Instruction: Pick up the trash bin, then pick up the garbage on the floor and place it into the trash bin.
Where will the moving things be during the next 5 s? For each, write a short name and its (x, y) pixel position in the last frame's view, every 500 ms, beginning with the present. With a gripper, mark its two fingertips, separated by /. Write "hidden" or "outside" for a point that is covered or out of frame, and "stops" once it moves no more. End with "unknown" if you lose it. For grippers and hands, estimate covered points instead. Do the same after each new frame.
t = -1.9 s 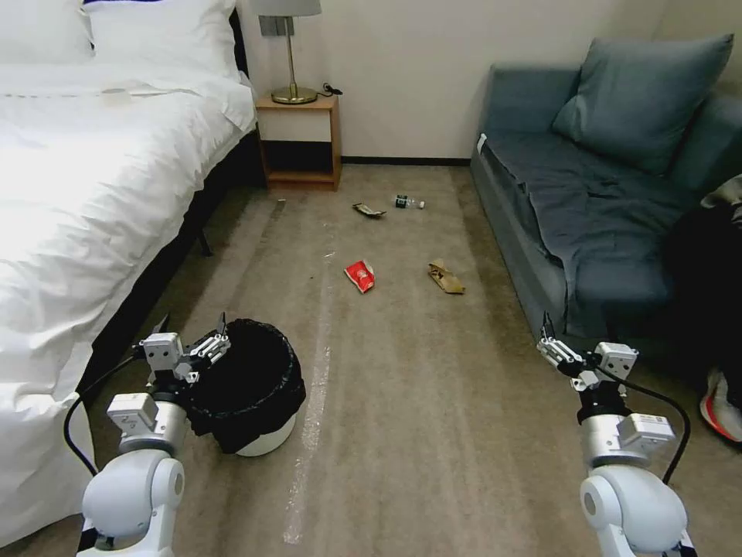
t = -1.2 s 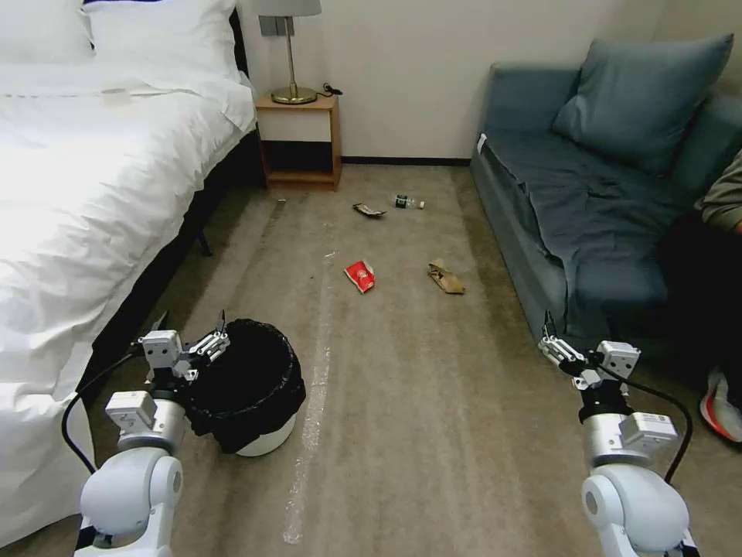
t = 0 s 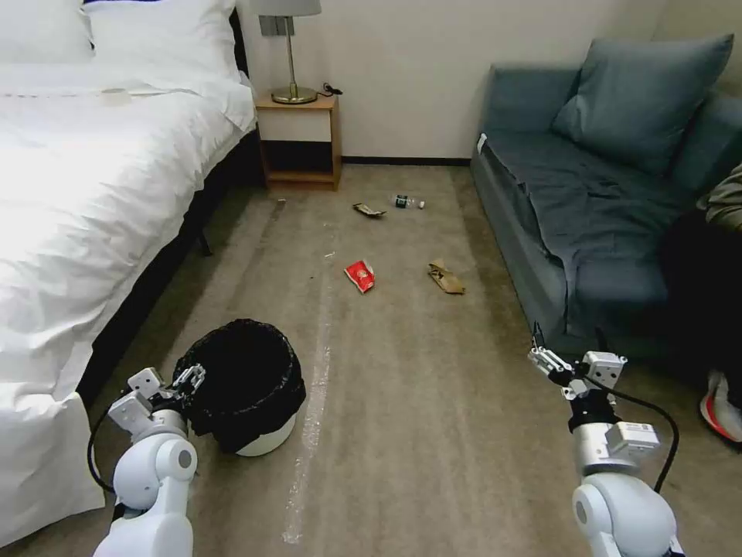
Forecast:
trash bin with black liner: (241, 386) (241, 386) (241, 386) (240, 371) (239, 355) (238, 340) stops
crumpled brown paper bag: (446, 278) (446, 278) (446, 278) (446, 278) (446, 278) (446, 278) (446, 279) (446, 281) (448, 286) (450, 295) (452, 304)
red snack packet: (361, 276) (361, 276) (361, 276) (361, 276) (361, 276) (361, 276) (361, 276) (361, 279) (361, 284) (361, 292) (360, 302)
plastic bottle with green label: (408, 202) (408, 202) (408, 202) (408, 202) (408, 202) (408, 202) (408, 202) (408, 204) (408, 207) (409, 212) (410, 217)
robot's left gripper: (153, 389)/(196, 362) (172, 392)/(204, 368) (186, 388)/(198, 380) (191, 384)/(193, 382) (172, 344)/(175, 343) (175, 323)/(179, 322) stops

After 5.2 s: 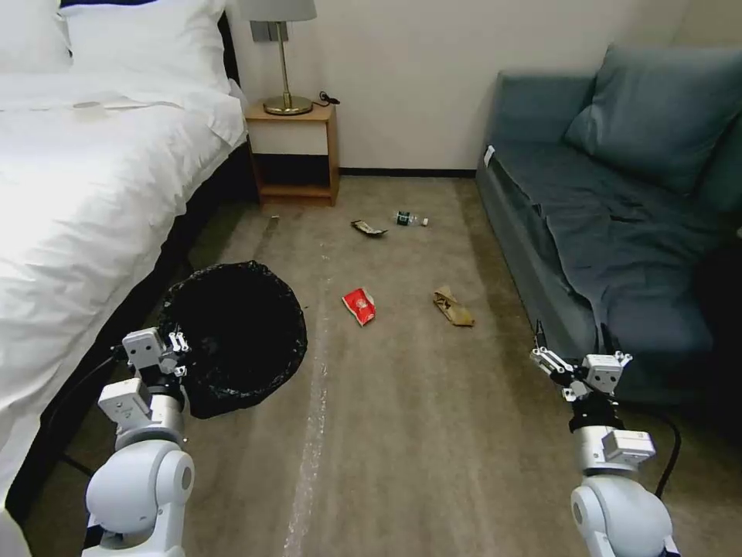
trash bin with black liner: (234, 338) (234, 337) (233, 336) (234, 337) (234, 337) (238, 338) (242, 338) (249, 341) stops
crumpled brown paper bag: (453, 308) (458, 320) (460, 334) (467, 354) (474, 372) (479, 389) (485, 405) (488, 415) stops
red snack packet: (359, 306) (361, 319) (360, 331) (361, 352) (362, 371) (363, 388) (364, 404) (364, 414) stops
plastic bottle with green label: (410, 219) (412, 225) (412, 233) (415, 243) (419, 252) (421, 260) (423, 268) stops
robot's left gripper: (170, 321)/(174, 320) (170, 319)/(173, 318) (170, 319)/(173, 318) (171, 320)/(174, 319) (168, 319)/(172, 318) (167, 319)/(170, 318) (170, 319)/(173, 318) (188, 319)/(192, 318) (194, 326)/(197, 326) stops
robot's right gripper: (602, 326)/(540, 323) (606, 325)/(543, 322) (604, 327)/(541, 323) (602, 329)/(540, 326) (607, 327)/(544, 324) (599, 331)/(538, 329) (555, 333)/(500, 340) (528, 370)/(487, 384) (499, 392)/(467, 409) (499, 404)/(469, 422) (487, 413)/(464, 426)

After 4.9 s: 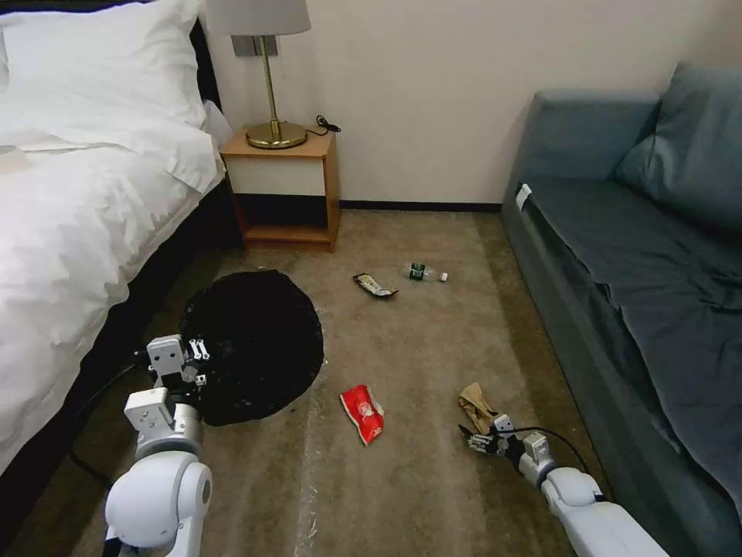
trash bin with black liner: (252, 346) (249, 344) (252, 346) (257, 348) (263, 349) (270, 350) (271, 351) (271, 351) (269, 351) stops
crumpled brown paper bag: (488, 415) (486, 417) (478, 414) (426, 384) (346, 335) (265, 287) (273, 329) (280, 371) (280, 379) stops
robot's left gripper: (190, 326)/(193, 325) (187, 323)/(190, 322) (189, 327)/(192, 326) (194, 333)/(198, 333) (207, 334)/(210, 334) (215, 330)/(218, 330) (220, 329)/(224, 328) (218, 330)/(221, 330) (199, 326)/(202, 325) stops
robot's right gripper: (487, 412)/(460, 428) (489, 417)/(478, 423) (476, 420)/(476, 420) (444, 350)/(444, 350) (340, 281)/(340, 281) (273, 299)/(272, 299) (280, 335)/(275, 339) (296, 319)/(266, 340) (390, 286)/(351, 300) (390, 361)/(356, 379) (371, 387)/(341, 411)

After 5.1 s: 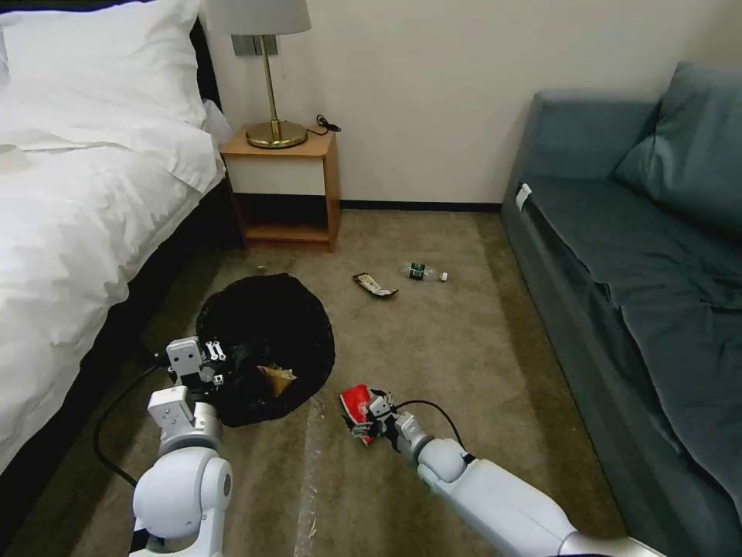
red snack packet: (364, 414) (364, 414) (365, 411) (368, 395) (371, 379) (401, 254) (302, 280) (282, 334) (286, 360) stops
robot's left gripper: (205, 329)/(208, 328) (209, 331)/(212, 330) (207, 330)/(210, 330) (208, 329)/(211, 329) (205, 329)/(208, 328) (212, 329)/(215, 328) (211, 331)/(214, 331) (213, 330)/(216, 329) (213, 331)/(216, 330) (215, 330)/(218, 329) (221, 332)/(224, 332)
robot's right gripper: (372, 391)/(344, 417) (381, 389)/(354, 412) (376, 395)/(359, 410) (369, 402)/(366, 404) (379, 372)/(379, 372) (415, 251)/(415, 251) (301, 269)/(301, 269) (292, 320)/(290, 321) (316, 299)/(289, 311) (486, 271)/(438, 273) (552, 314)/(501, 310)

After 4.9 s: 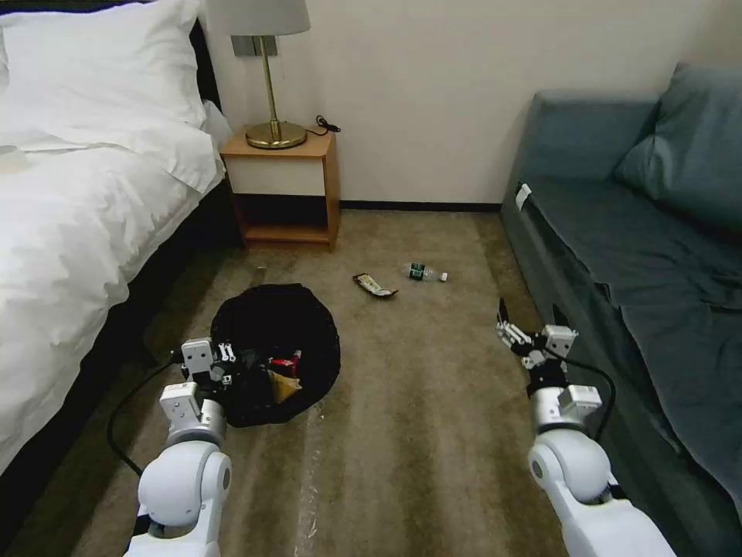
plastic bottle with green label: (424, 273) (424, 273) (424, 273) (425, 277) (427, 281) (429, 288) (429, 298) (432, 308) (434, 318) (434, 330) (438, 345)
robot's right gripper: (554, 307)/(502, 302) (549, 319)/(497, 317) (548, 320)/(497, 319) (544, 324)/(494, 323) (541, 325)/(490, 325) (538, 328)/(488, 328) (539, 324)/(490, 325) (539, 325)/(490, 326) (540, 328)/(491, 328) (533, 335)/(484, 336) (529, 339)/(481, 341)

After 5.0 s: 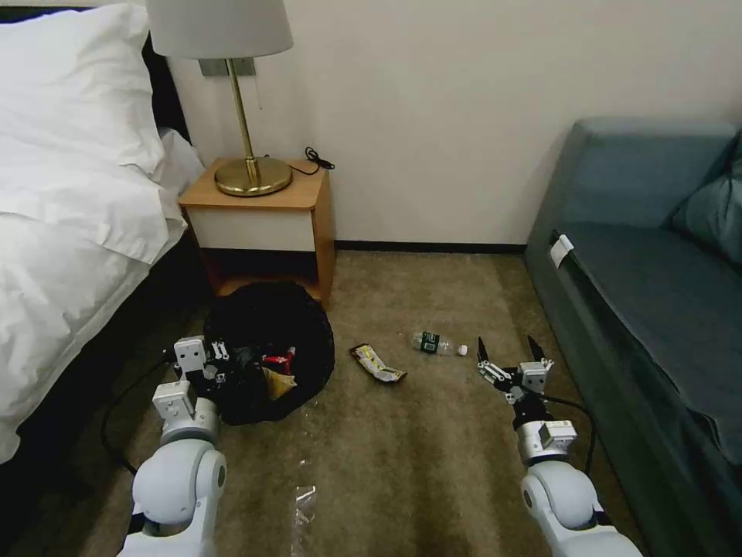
plastic bottle with green label: (438, 345) (442, 359) (447, 381) (449, 388) (449, 388) (449, 388) (449, 388) (449, 388) (449, 388) (450, 385) (450, 374)
robot's right gripper: (529, 339)/(481, 341) (528, 339)/(480, 341) (530, 339)/(481, 341) (527, 323)/(478, 333) (488, 313)/(456, 341) (449, 338)/(436, 375) (434, 356)/(430, 393) (436, 359)/(435, 395) (450, 372)/(446, 407) (453, 381)/(447, 412) (450, 390)/(447, 403)

